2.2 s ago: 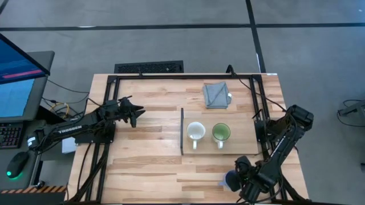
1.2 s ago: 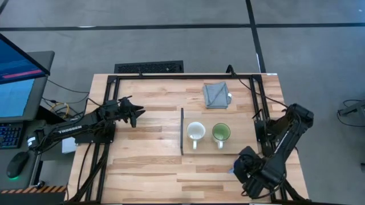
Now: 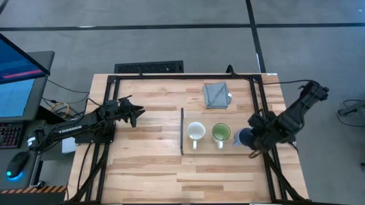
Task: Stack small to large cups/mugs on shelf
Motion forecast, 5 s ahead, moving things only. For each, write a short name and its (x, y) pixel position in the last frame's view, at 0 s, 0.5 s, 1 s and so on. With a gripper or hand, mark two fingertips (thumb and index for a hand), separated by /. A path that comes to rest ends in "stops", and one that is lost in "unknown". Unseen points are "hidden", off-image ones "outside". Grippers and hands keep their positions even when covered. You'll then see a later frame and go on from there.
blue mug: (245, 137) (247, 132) (248, 131) (253, 133) (252, 135) (249, 136) (247, 137) stops
robot's right gripper: (251, 131)/(251, 131) (251, 124)/(251, 124) (253, 121)/(253, 121) (254, 123)/(254, 123) (252, 126)/(252, 126) (248, 128)/(248, 128) (244, 126)/(244, 126) stops

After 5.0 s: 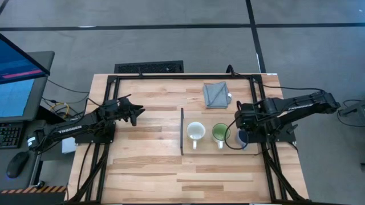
robot's right gripper: (244, 128)/(244, 127) (244, 128)/(244, 127) (244, 128)/(244, 127) (244, 127)/(244, 126) (244, 128)/(244, 124) (245, 129)/(244, 123) (245, 131)/(244, 122) (245, 130)/(244, 120) (246, 122)/(245, 113) (254, 106)/(254, 96) (273, 82)/(279, 73)

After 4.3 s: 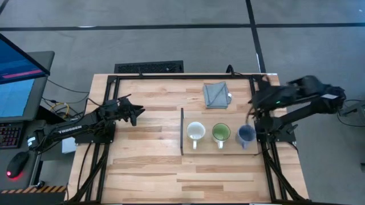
robot's left gripper: (144, 107)/(145, 109) (144, 106)/(146, 109) (144, 103)/(146, 106) (144, 103)/(146, 106) (145, 104)/(146, 107) (146, 108)/(147, 112) (147, 111)/(147, 115) (147, 113)/(147, 117) (147, 111)/(147, 115) (139, 92)/(142, 95) (133, 86)/(136, 89)
robot's right gripper: (248, 114)/(248, 104) (266, 92)/(270, 82) (274, 82)/(281, 75) (274, 84)/(278, 76) (271, 85)/(278, 79) (249, 101)/(253, 95) (241, 100)/(244, 94) stops

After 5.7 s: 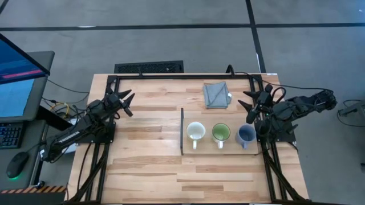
robot's right gripper: (239, 100)/(244, 92) (238, 98)/(244, 90) (241, 99)/(248, 91) (238, 103)/(245, 95) (236, 115)/(242, 107) (238, 103)/(247, 95) (253, 78)/(264, 74) (262, 76)/(271, 72) (252, 85)/(260, 78) (241, 87)/(248, 80) (242, 75)/(249, 71)

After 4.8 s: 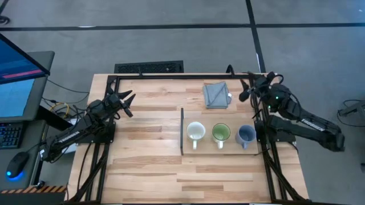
robot's right gripper: (240, 79)/(247, 73) (244, 74)/(253, 70) (255, 74)/(264, 72) (258, 76)/(266, 74) (255, 79)/(263, 77) stops

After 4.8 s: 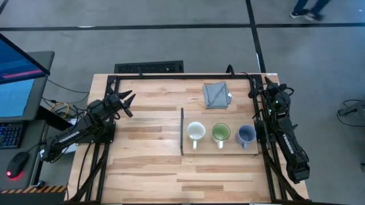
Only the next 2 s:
human hand: outside outside outside (0, 178)/(5, 170) (2, 175)/(10, 164)

